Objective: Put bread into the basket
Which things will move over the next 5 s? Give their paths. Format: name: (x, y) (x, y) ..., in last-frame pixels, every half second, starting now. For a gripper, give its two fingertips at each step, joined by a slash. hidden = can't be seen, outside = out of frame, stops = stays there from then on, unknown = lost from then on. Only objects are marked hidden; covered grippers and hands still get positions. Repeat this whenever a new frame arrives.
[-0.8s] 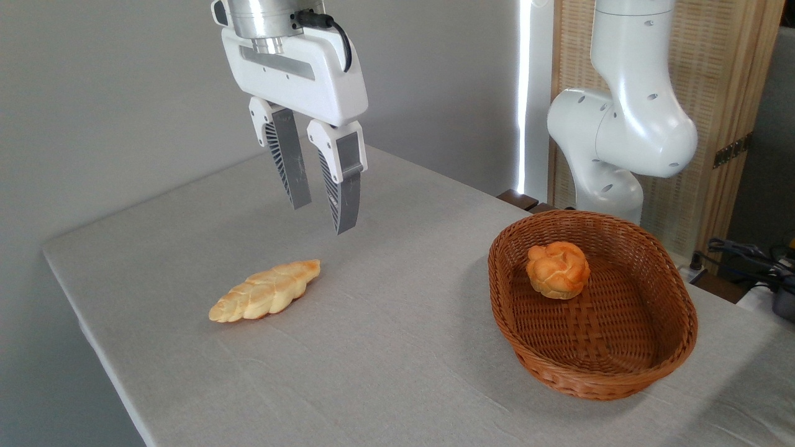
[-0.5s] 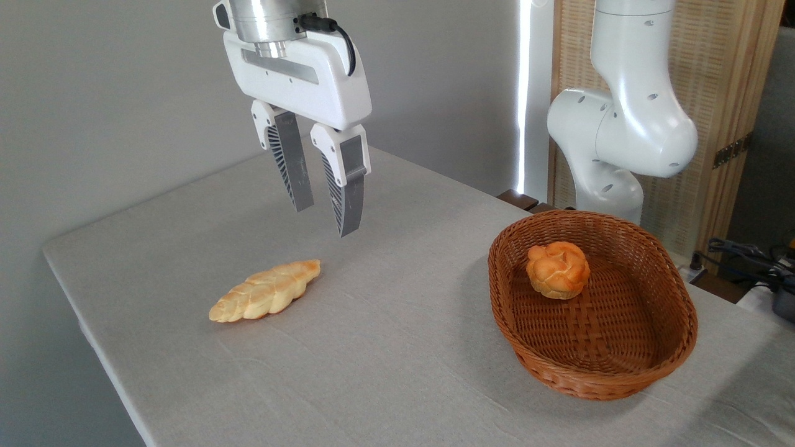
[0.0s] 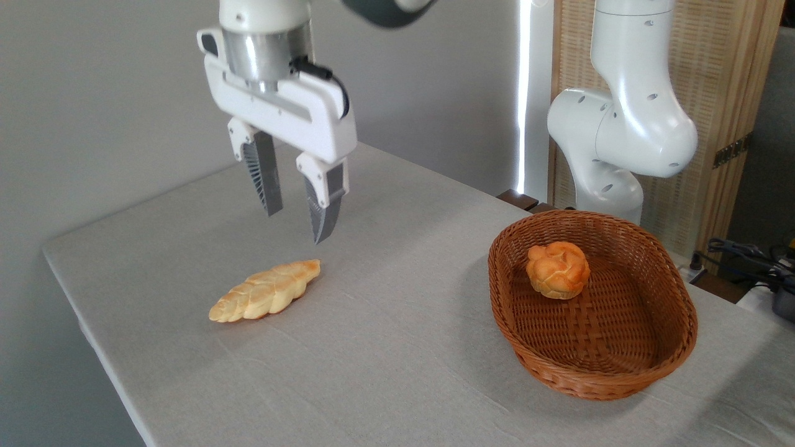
long braided bread: (265, 292) (264, 291) (264, 291) (265, 292) (265, 292) (268, 292) (328, 243) (426, 231) (530, 232) (556, 255) (563, 283)
robot gripper: (276, 212)/(323, 241) (267, 249)/(305, 276) (260, 279)/(289, 303) (265, 284)/(281, 296) (265, 284)/(280, 295) (268, 283)/(280, 292) (327, 235)/(337, 242) (424, 224)/(435, 232) (526, 225)/(538, 234) (518, 211)/(537, 229) (482, 193)/(509, 222)

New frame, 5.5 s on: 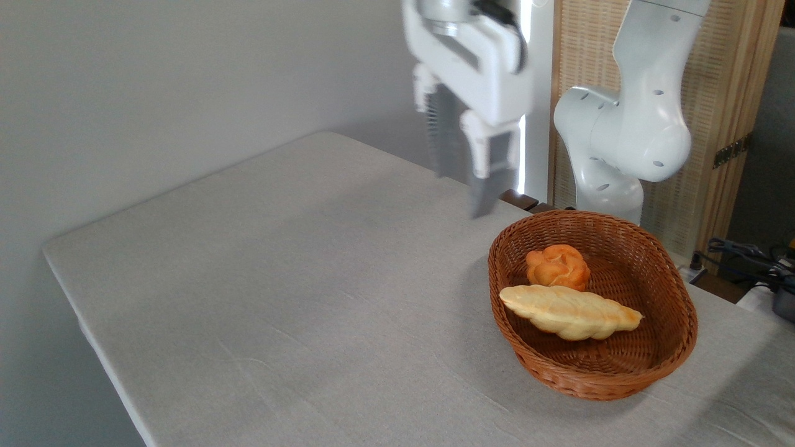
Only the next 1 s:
robot gripper: (446, 175)/(482, 215) (386, 185)/(426, 220) (326, 196)/(370, 225)

